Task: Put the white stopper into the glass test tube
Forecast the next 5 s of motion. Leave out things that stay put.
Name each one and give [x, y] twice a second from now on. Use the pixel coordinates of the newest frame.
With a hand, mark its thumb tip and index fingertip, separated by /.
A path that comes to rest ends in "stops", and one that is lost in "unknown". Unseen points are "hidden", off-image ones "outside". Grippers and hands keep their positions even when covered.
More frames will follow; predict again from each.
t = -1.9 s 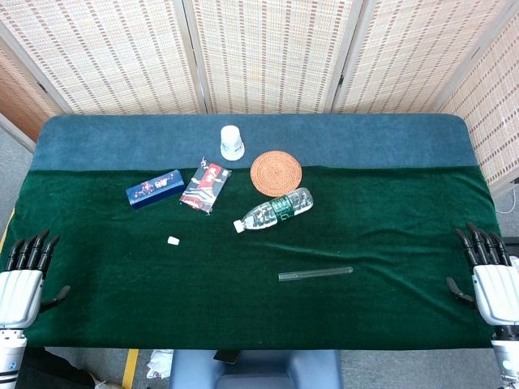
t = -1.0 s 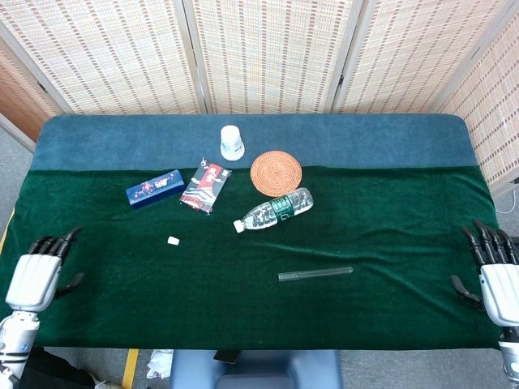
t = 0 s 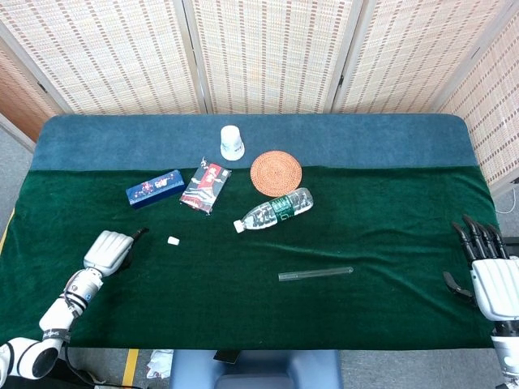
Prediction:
left robot hand: [130, 258]/[148, 230] [144, 261]/[161, 235] [151, 261]/[167, 238] [157, 261]/[174, 238] [159, 264]/[177, 241] [161, 265]/[179, 242] [161, 264]/[180, 240] [160, 262]/[177, 234] [170, 255]/[179, 231] [176, 251]/[183, 233] [180, 248]/[185, 236]
right robot hand: [445, 273]/[453, 223] [446, 273]/[454, 223] [449, 275]/[458, 225] [452, 276]/[462, 226] [452, 276]/[462, 226] [453, 277]/[465, 227] [457, 277]/[468, 228] stops

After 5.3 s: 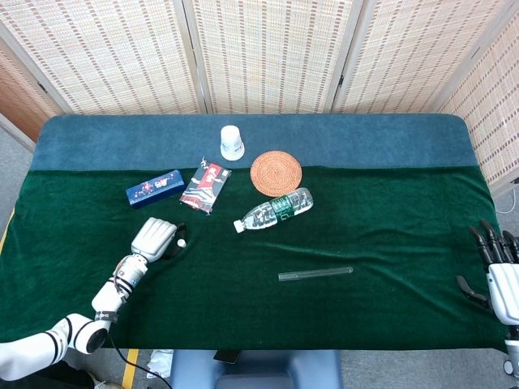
white stopper: [182, 243] [182, 242] [179, 239] [171, 243] [168, 248] [168, 250] [167, 250] [167, 250] [165, 245] [162, 231] [171, 227]
glass test tube: [316, 274] [316, 274] [316, 274] [316, 274] [316, 274] [316, 274] [316, 274] [316, 273] [311, 268] [290, 257] [258, 249]
left robot hand: [180, 247]/[184, 237] [180, 246]/[183, 237] [176, 243]/[180, 233] [169, 248]/[173, 238] [166, 252]/[170, 242] [166, 254]/[170, 244] [165, 254]/[169, 245] [165, 254]/[169, 245] [162, 249]/[165, 239] [159, 236]/[161, 225] [167, 232]/[169, 221]
right robot hand: [458, 276]/[470, 227] [457, 276]/[468, 227] [432, 273]/[438, 225] [369, 278]/[363, 245] [336, 282]/[327, 255] [324, 283]/[316, 257] [319, 281]/[312, 260] [317, 278]/[311, 261] [312, 273]/[307, 259] [292, 263]/[288, 248] [257, 254]/[256, 241]

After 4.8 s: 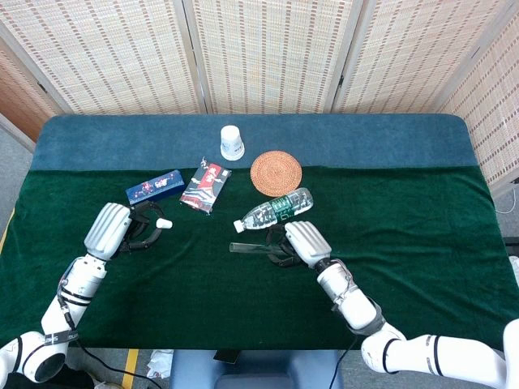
white stopper: [164, 224] [182, 233] [195, 240] [195, 238] [197, 238] [197, 237] [196, 240] [223, 251] [238, 257] [241, 262] [241, 262]
glass test tube: [269, 250] [247, 248] [238, 247] [238, 246] [238, 245] [236, 246] [236, 245] [263, 247] [276, 252] stops
left robot hand: [160, 229]/[162, 217] [178, 238]/[180, 227] [190, 244]/[192, 232] [190, 243]/[192, 231] [192, 243]/[195, 231] [192, 241]/[195, 229] [190, 245]/[195, 197] [173, 249]/[177, 198] [168, 249]/[171, 198] [160, 248]/[162, 198] [148, 245]/[148, 195]
right robot hand: [269, 255]/[268, 241] [246, 253]/[244, 240] [236, 252]/[235, 240] [235, 251]/[233, 238] [231, 250]/[230, 237] [229, 250]/[228, 237] [234, 250]/[233, 238] [265, 252]/[263, 239] [277, 257]/[274, 243] [286, 255]/[282, 237] [295, 246]/[289, 222]

